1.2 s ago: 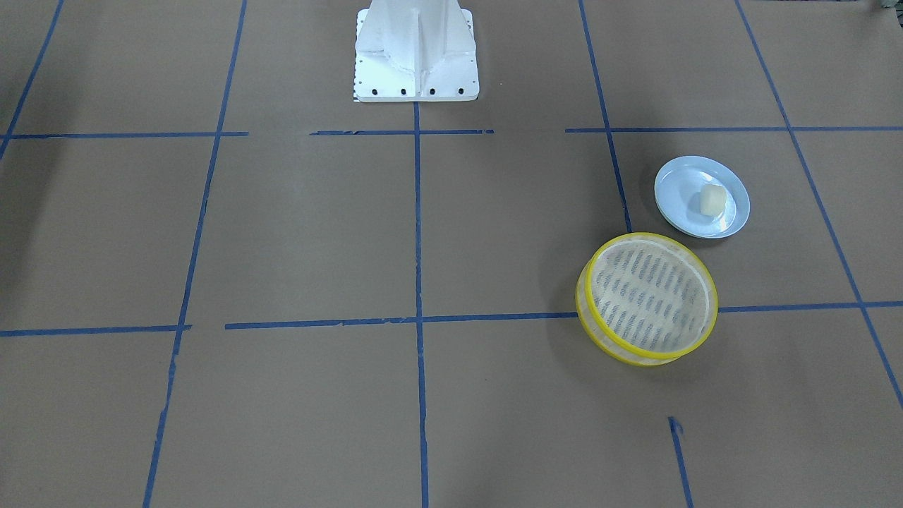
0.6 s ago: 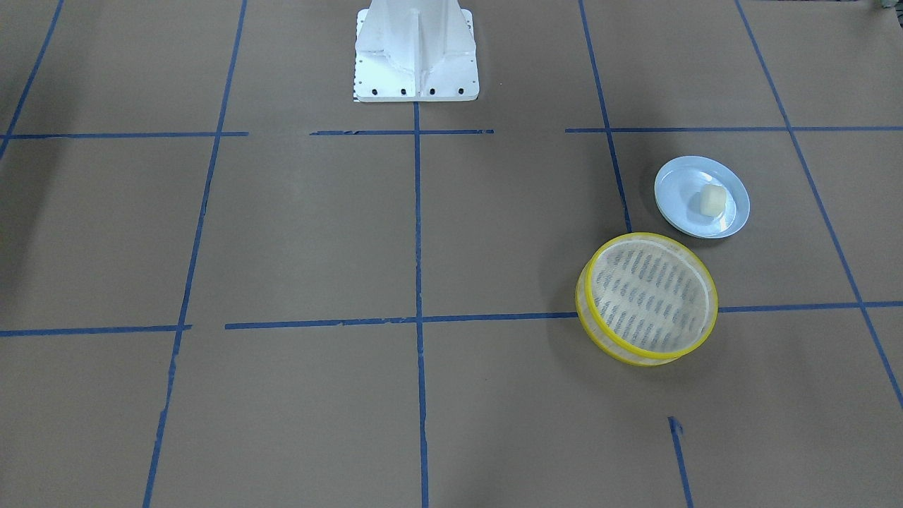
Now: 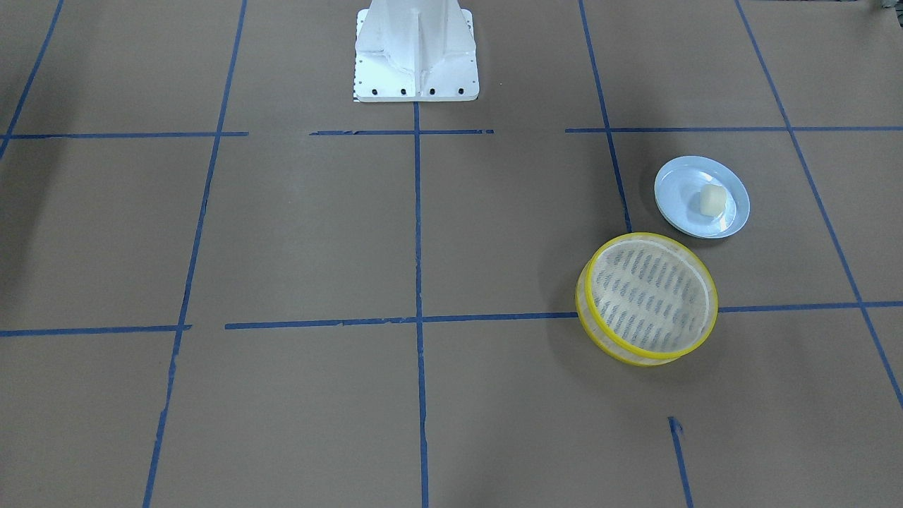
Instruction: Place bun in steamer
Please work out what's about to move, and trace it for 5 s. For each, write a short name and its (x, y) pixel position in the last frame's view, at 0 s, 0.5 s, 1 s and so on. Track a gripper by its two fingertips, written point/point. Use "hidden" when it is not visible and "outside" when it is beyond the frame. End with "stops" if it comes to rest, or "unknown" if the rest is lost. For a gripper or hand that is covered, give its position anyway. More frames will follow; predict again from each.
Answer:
white bun: (713, 200) (713, 200) (713, 200) (713, 200) (713, 200) (713, 200) (713, 200) (713, 200) (711, 200) (705, 199) (692, 212)
robot's left gripper: outside outside outside (846, 223)/(792, 209) (764, 223)/(716, 212) (743, 210)/(699, 201) (735, 205)/(695, 198) (728, 206)/(694, 200) (722, 206)/(695, 201) (713, 204)/(697, 201) (695, 205)/(679, 201)

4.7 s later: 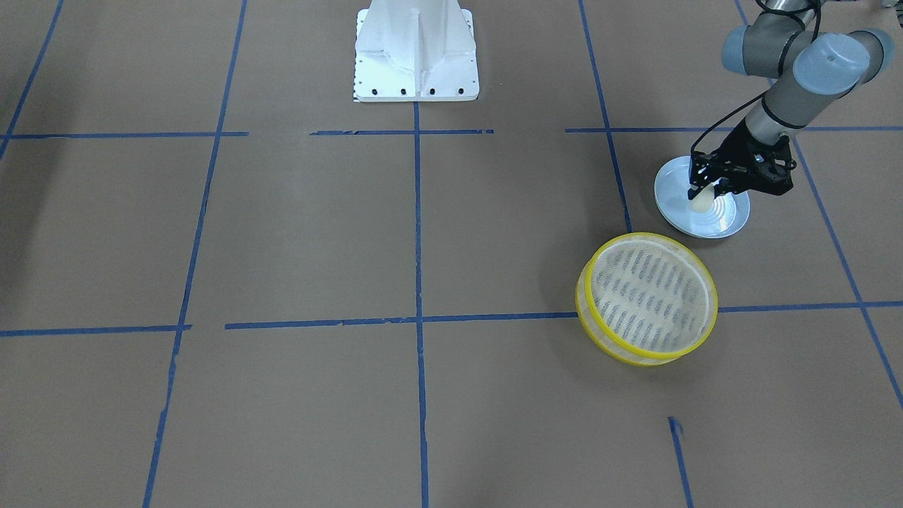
white bun: (703, 199) (684, 222) (673, 251) (663, 282) (656, 291) (650, 290) stops
robot's left gripper: (705, 202)/(690, 198) (688, 221)/(673, 217) (673, 266)/(657, 265) (672, 288)/(656, 289) (657, 290)/(641, 291) (656, 289)/(634, 291) (671, 286)/(625, 288) (770, 290)/(717, 286) outside/(868, 259) outside outside

